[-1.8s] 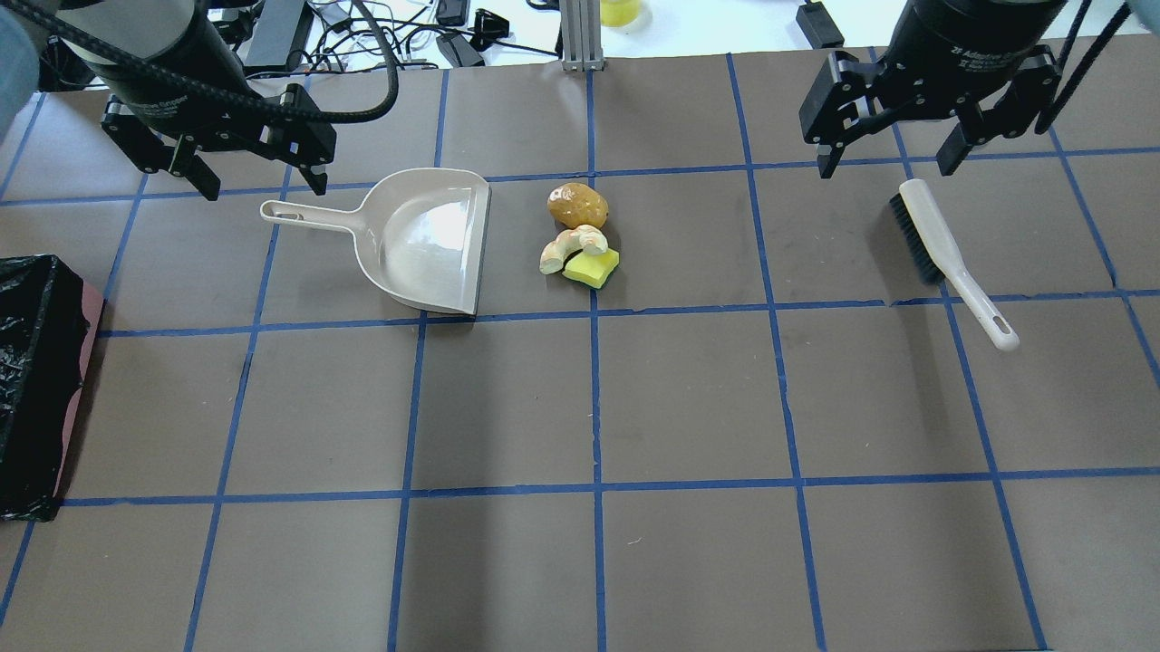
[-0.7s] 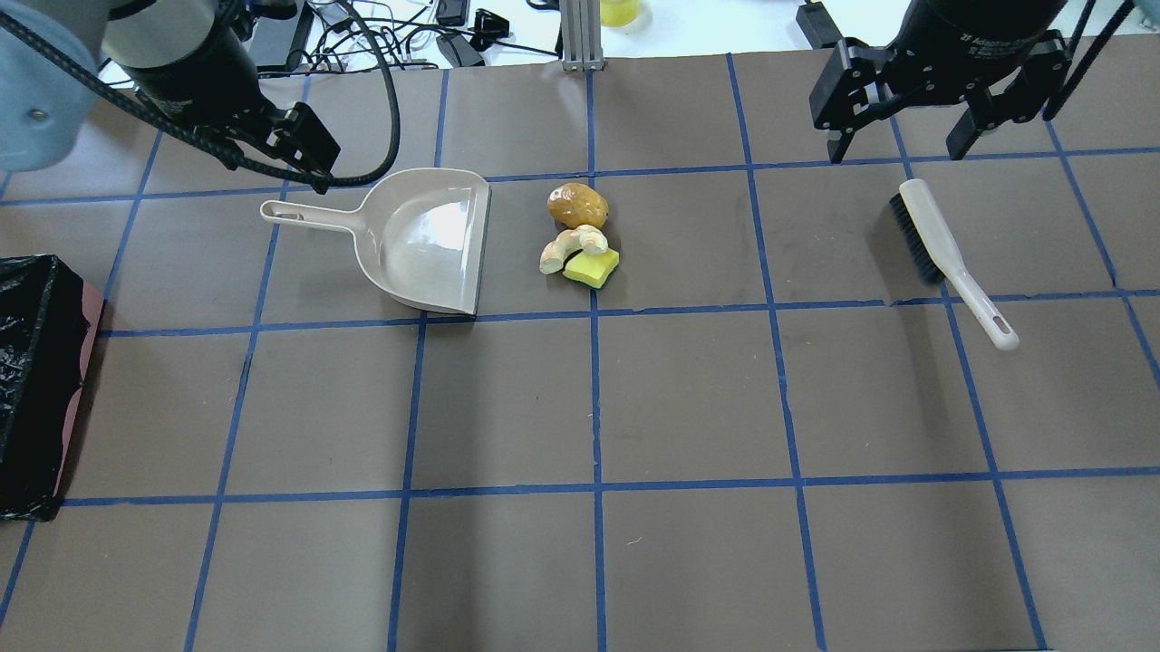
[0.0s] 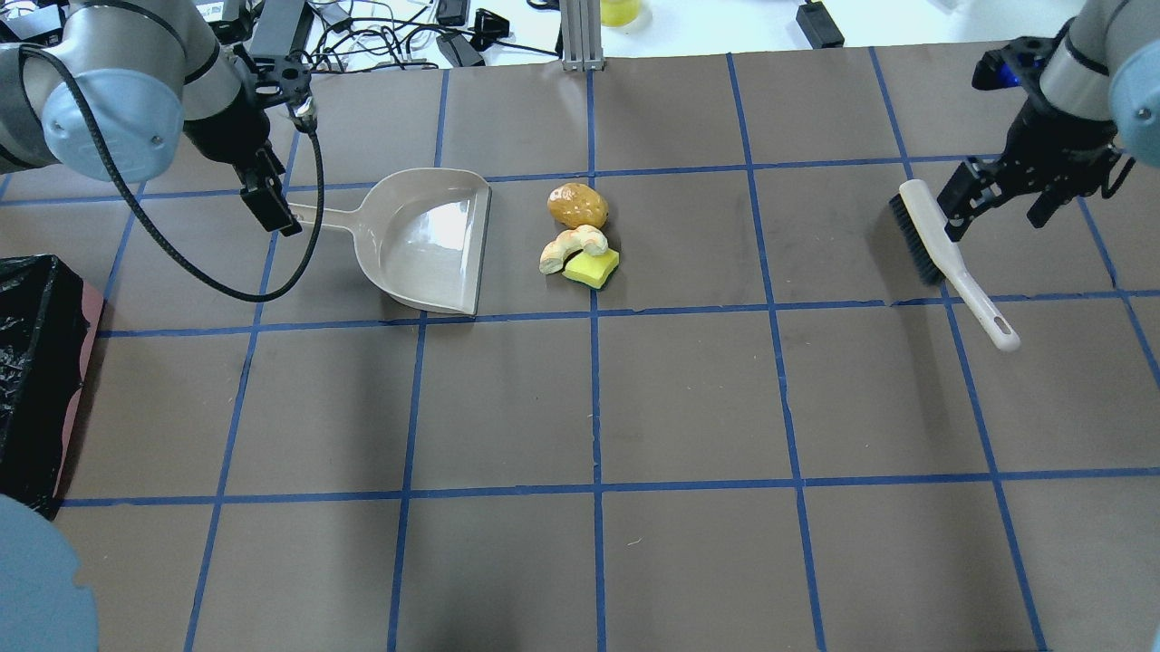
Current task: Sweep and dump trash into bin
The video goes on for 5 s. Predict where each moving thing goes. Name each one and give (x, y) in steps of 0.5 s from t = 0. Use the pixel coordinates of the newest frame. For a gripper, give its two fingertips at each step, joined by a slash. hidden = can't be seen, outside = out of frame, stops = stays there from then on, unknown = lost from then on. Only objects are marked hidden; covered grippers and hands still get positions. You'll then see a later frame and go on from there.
white brush with black bristles: (944, 254) (944, 254) (944, 254) (944, 254) (944, 254) (942, 254) (939, 253) (937, 244) (878, 242) (795, 248) (729, 266)
robot's left gripper: (280, 179)/(296, 232) (289, 189)/(282, 241) (296, 184)/(287, 233) (306, 182)/(298, 231) (302, 208)/(296, 255) (303, 207)/(297, 254) (309, 210)/(303, 254) (308, 217)/(305, 240) (307, 219)/(305, 236) (319, 209)/(317, 227) (328, 209)/(326, 226)
robot's right gripper: (951, 234)/(1029, 222) (960, 293)/(1024, 275) (956, 311)/(1015, 293) (961, 323)/(1014, 307) (966, 328)/(1011, 315) (974, 329)/(999, 322) (978, 326)/(996, 321) (978, 316)/(997, 313) (900, 313)/(921, 311) (796, 319)/(819, 319) (724, 341)/(746, 343)

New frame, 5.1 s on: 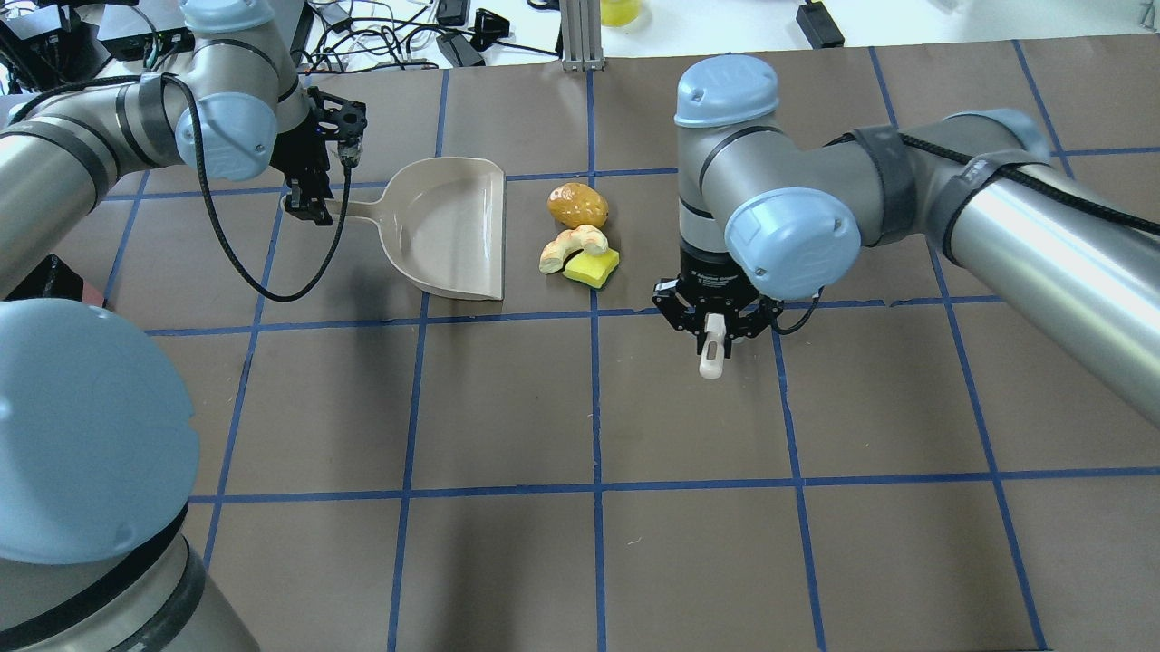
white brush with black bristles: (712, 272) (635, 277) (603, 282) (586, 283) (570, 269) (550, 263) (519, 263) (477, 271) (455, 264) (510, 227) (588, 194)
orange-brown toy potato: (578, 206) (578, 206) hidden hidden hidden hidden hidden (547, 182) (546, 183) hidden hidden
pale toy croissant: (571, 246) (571, 246) hidden hidden hidden hidden hidden (448, 230) hidden (439, 235) (439, 235)
robot's right gripper: (706, 349)/(728, 351) (628, 359)/(647, 364) (580, 366)/(599, 373) (568, 364)/(586, 371) (552, 337)/(569, 344) (530, 335)/(548, 341) (510, 344)/(529, 347) (463, 351)/(484, 353) (437, 344)/(458, 347) (518, 300)/(539, 302) (614, 261)/(634, 262)

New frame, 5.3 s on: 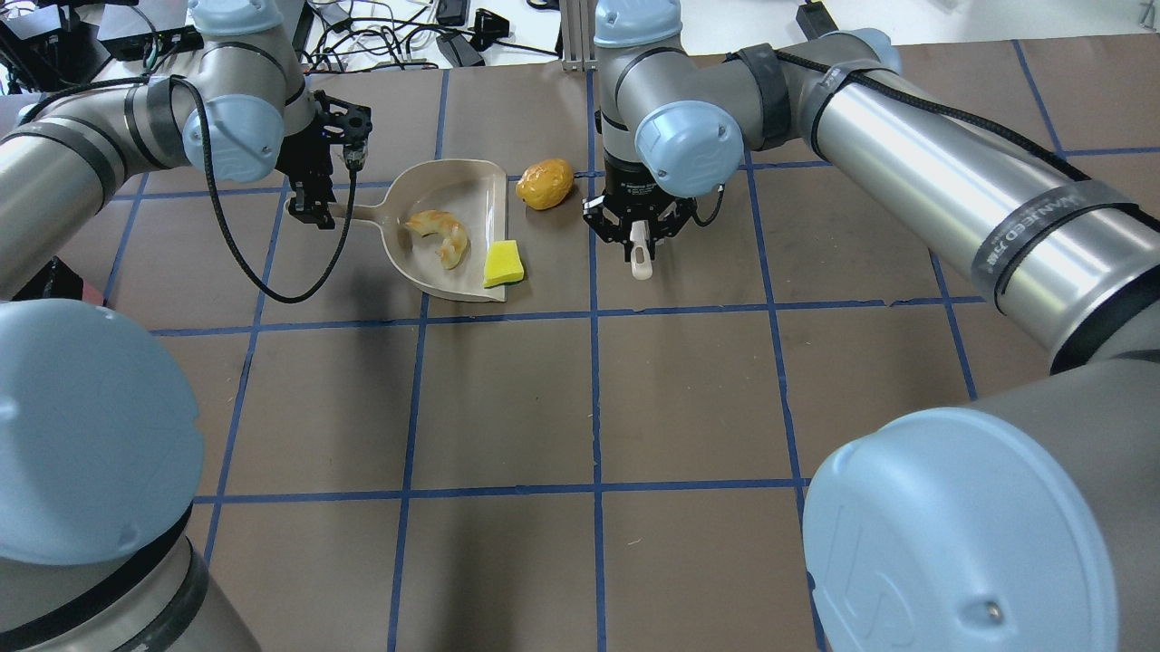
beige dustpan: (428, 228) (428, 228) (428, 228) (428, 228) (428, 228) (428, 228) (428, 228) (428, 228) (426, 217) (401, 198) (317, 190)
white brush with black bristles: (629, 176) (594, 197) (538, 228) (480, 253) (443, 259) (446, 257) (478, 246) (507, 235) (655, 213) (861, 198) (919, 206)
orange-brown toy potato: (546, 183) (540, 186) (507, 201) hidden hidden hidden hidden hidden (466, 201) (441, 182) (360, 174)
pale toy croissant: (439, 235) (439, 235) (438, 236) (431, 237) hidden hidden hidden (428, 239) (426, 231) (402, 216) (320, 210)
yellow sponge piece: (504, 264) (504, 264) (504, 264) hidden hidden hidden hidden (447, 270) (448, 261) (426, 245) (339, 240)
robot's left gripper: (331, 213)/(329, 230) (330, 213)/(328, 230) (330, 213)/(328, 231) (330, 213)/(328, 231) (330, 212)/(327, 230) (329, 212)/(327, 229) (331, 212)/(328, 229) (333, 211)/(330, 228) (334, 203)/(332, 221) (307, 195)/(305, 213) (217, 182)/(212, 201)
robot's right gripper: (630, 258)/(649, 256) (610, 278)/(628, 275) (555, 308)/(574, 305) (491, 336)/(510, 334) (440, 341)/(460, 342) (447, 339)/(466, 339) (485, 332)/(504, 331) (539, 312)/(558, 310) (704, 263)/(725, 262) (881, 265)/(903, 265) (948, 273)/(968, 272)

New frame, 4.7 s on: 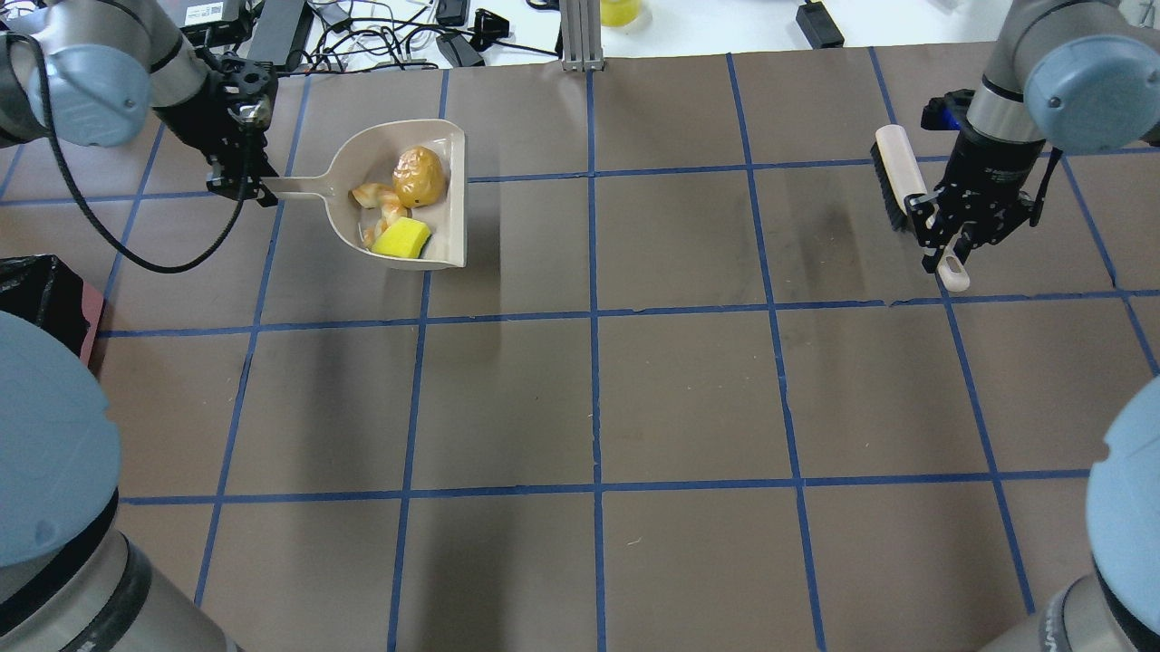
beige dustpan: (377, 192) (272, 189) (185, 212) (33, 271) (8, 291) hidden hidden hidden hidden hidden hidden
white brush with black bristles: (912, 201) (925, 209) (930, 216) (932, 217) (932, 217) (932, 218) (931, 221) stops
orange-brown toy potato: (419, 176) (316, 172) (224, 194) (57, 249) hidden hidden hidden hidden hidden hidden hidden
pale toy croissant: (379, 210) (276, 210) (184, 233) (14, 289) hidden hidden hidden hidden hidden hidden hidden
yellow sponge piece: (402, 239) (293, 241) (196, 268) (16, 332) hidden hidden hidden hidden hidden hidden (0, 431)
robot's left gripper: (276, 189)/(273, 207) (172, 183)/(166, 203) (56, 206)/(46, 227) outside outside outside outside outside outside outside outside
robot's right gripper: (927, 269)/(949, 269) (949, 277)/(968, 275) (949, 285)/(968, 285) (950, 287)/(970, 287) (951, 286)/(970, 287) (951, 286)/(970, 286) (948, 287)/(973, 287) (946, 285)/(977, 285) (954, 256)/(1009, 256) (985, 194)/(1070, 191) (914, 156)/(1014, 147)

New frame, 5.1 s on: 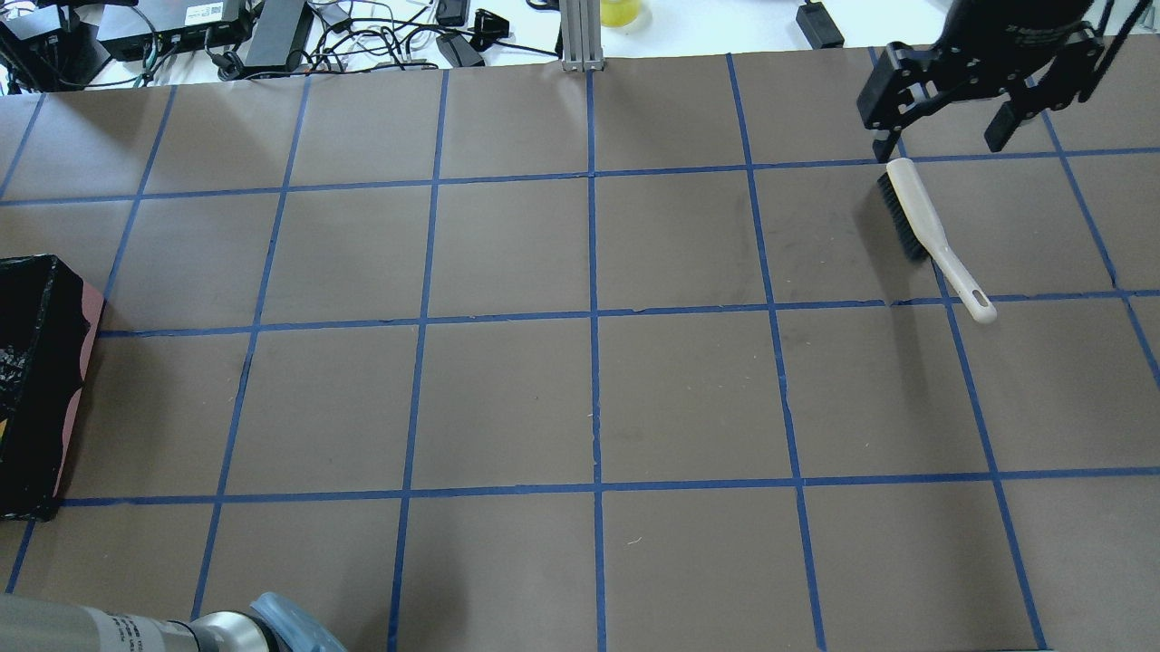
beige dustpan: hidden hidden hidden hidden (293, 190) (347, 199) (388, 211) (396, 211) stops
robot's left gripper: outside outside outside (18, 118)/outside (190, 150)/(180, 171) (285, 178)/(280, 196) (295, 198)/(291, 215) (300, 201)/(298, 218) (307, 205)/(304, 227) (310, 175)/(306, 214) (330, 149)/(339, 194)
robot's right gripper: (880, 156)/(983, 147) (801, 154)/(906, 142) (790, 145)/(889, 130) (810, 124)/(908, 116) (819, 125)/(919, 118) (824, 141)/(925, 133) (820, 147)/(920, 141) stops

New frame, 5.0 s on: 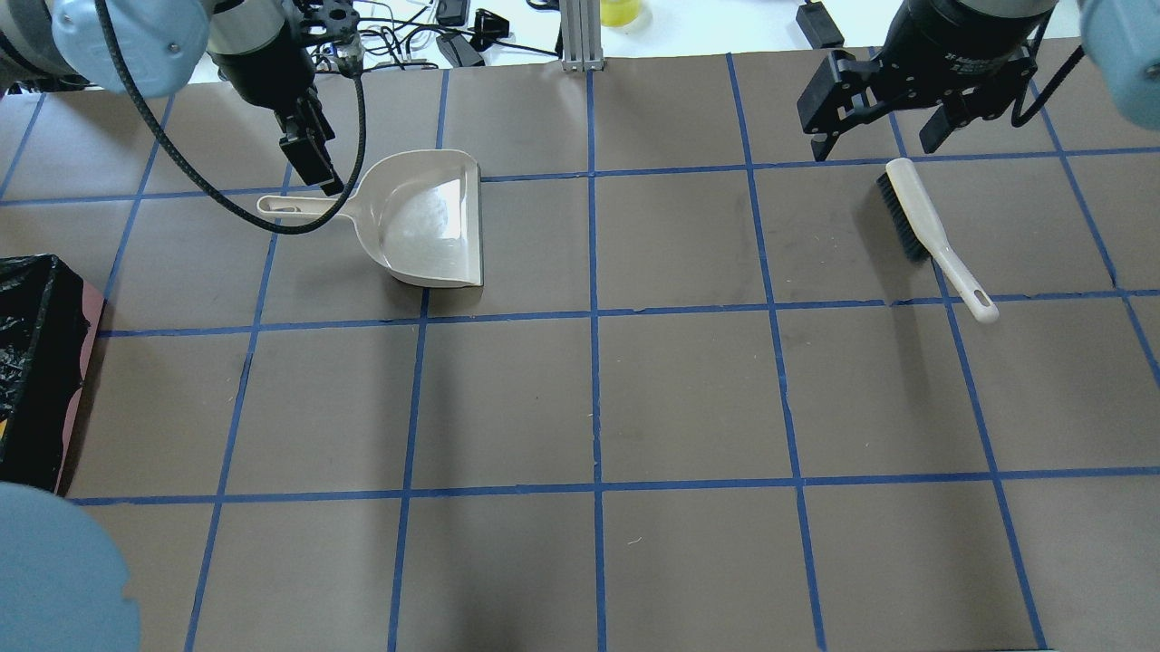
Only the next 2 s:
robot's left gripper: (330, 149)/(338, 194) (301, 142)/(345, 188) (258, 176)/(340, 192) (236, 192)/(326, 198) (227, 187)/(319, 193)

